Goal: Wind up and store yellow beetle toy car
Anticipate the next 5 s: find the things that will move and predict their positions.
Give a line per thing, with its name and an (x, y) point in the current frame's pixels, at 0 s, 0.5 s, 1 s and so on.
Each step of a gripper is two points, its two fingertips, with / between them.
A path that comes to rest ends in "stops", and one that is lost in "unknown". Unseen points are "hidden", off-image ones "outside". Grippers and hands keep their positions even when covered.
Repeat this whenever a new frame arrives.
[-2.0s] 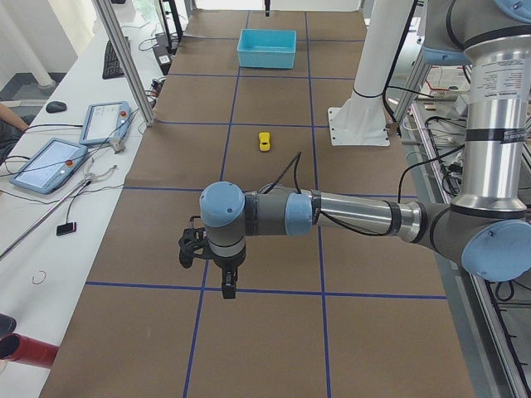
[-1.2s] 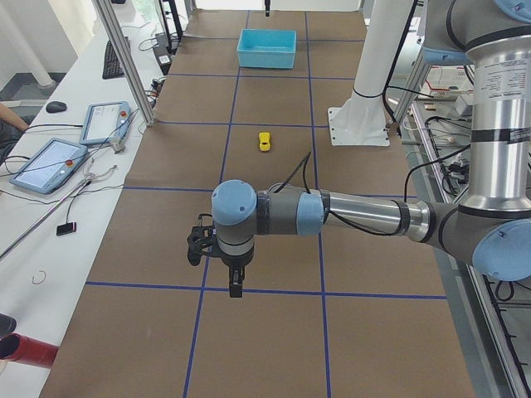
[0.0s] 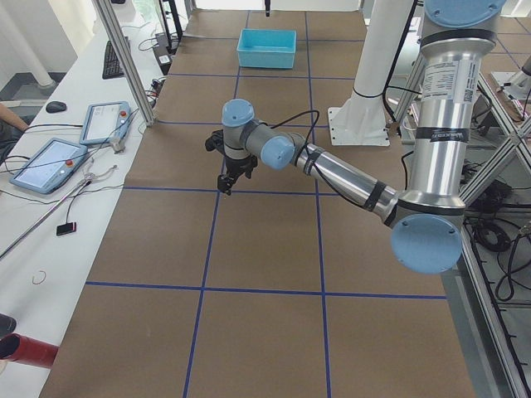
yellow beetle toy car: hidden hidden hidden (265, 142) (265, 142) (265, 142) (263, 142) (259, 142) (258, 145) (259, 153) (260, 160)
robot's left gripper: (229, 193)/(247, 178) (248, 164)/(267, 154) (265, 148)/(284, 141) (255, 139)/(274, 135) (250, 135)/(269, 134) (254, 140)/(273, 140) (256, 141)/(274, 141) (256, 142)/(270, 142) (247, 143)/(256, 143) (251, 150)/(261, 150) (254, 159)/(264, 159)

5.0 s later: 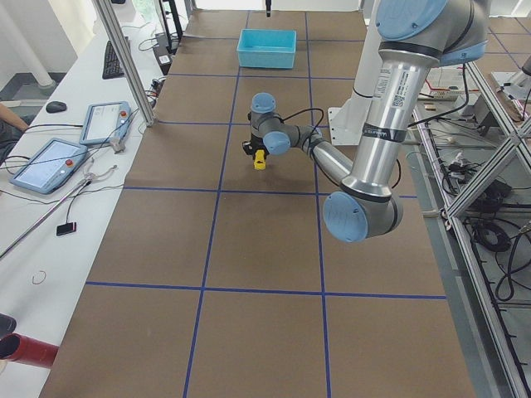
yellow beetle toy car: (260, 160) (258, 165) (257, 171) (257, 174) (259, 177) (260, 180) (260, 181) stops
robot's left gripper: (254, 159)/(264, 158) (252, 166)/(261, 166) (252, 169)/(262, 170) (253, 173)/(263, 173) (254, 176)/(264, 176) (255, 178)/(265, 178) (255, 179)/(264, 179) stops

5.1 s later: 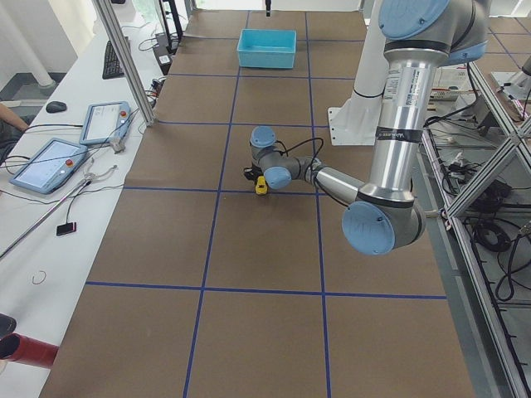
yellow beetle toy car: (261, 185) hidden hidden hidden hidden (261, 132) hidden hidden hidden (261, 132) (261, 132)
robot's left gripper: (256, 183)/(266, 183) (256, 183)/(266, 183) (254, 183)/(268, 183) (249, 180)/(270, 181) (248, 180)/(269, 181) (250, 181)/(271, 182) (250, 186)/(272, 185) (253, 191)/(275, 188) (251, 213)/(273, 204) (236, 229)/(257, 215) (234, 243)/(253, 224)

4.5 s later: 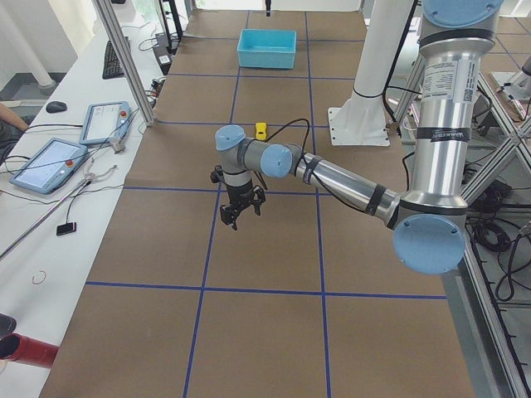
robot's left gripper: (236, 228)/(257, 215) (234, 241)/(253, 223) (245, 262)/(257, 237) (260, 281)/(266, 251) (267, 290)/(270, 258) (268, 294)/(271, 261) (271, 296)/(272, 263) (272, 299)/(273, 266) stops

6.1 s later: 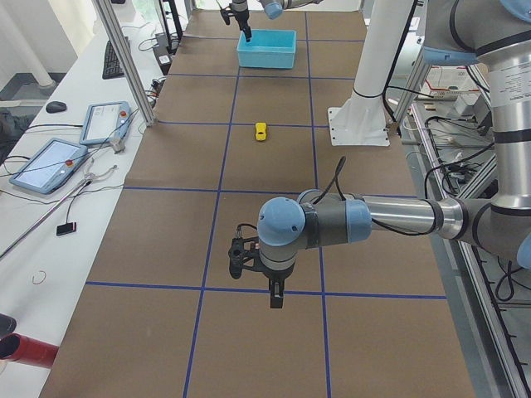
robot's right gripper: (250, 45)/(244, 34) (247, 50)/(238, 40) (247, 56)/(234, 48) (258, 63)/(243, 60) (273, 87)/(257, 84) (271, 107)/(254, 103) (267, 114)/(249, 111) (273, 123)/(255, 122) (277, 127)/(259, 127) (271, 125)/(254, 125) (268, 124)/(250, 123)

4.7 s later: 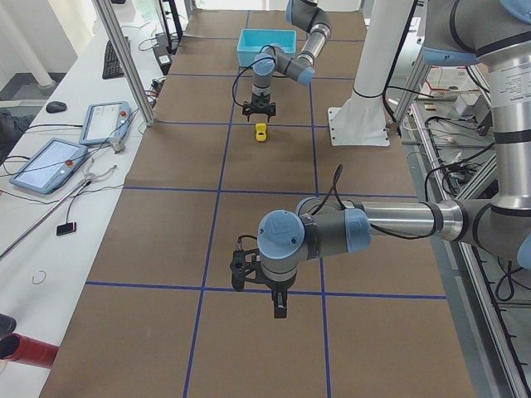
yellow beetle toy car: (261, 132) (261, 132) (260, 131) (258, 127) (256, 123) (250, 105) (237, 67) (231, 40) (241, 43) (251, 46) (258, 48)
robot's right gripper: (268, 123)/(250, 123) (269, 125)/(252, 124) (274, 128)/(256, 128) (273, 130)/(256, 130) (270, 131)/(258, 131) (256, 108)/(246, 107) (244, 71)/(235, 69) (240, 40)/(232, 36) (255, 32)/(249, 29) (261, 33)/(256, 31) (262, 33)/(253, 28)

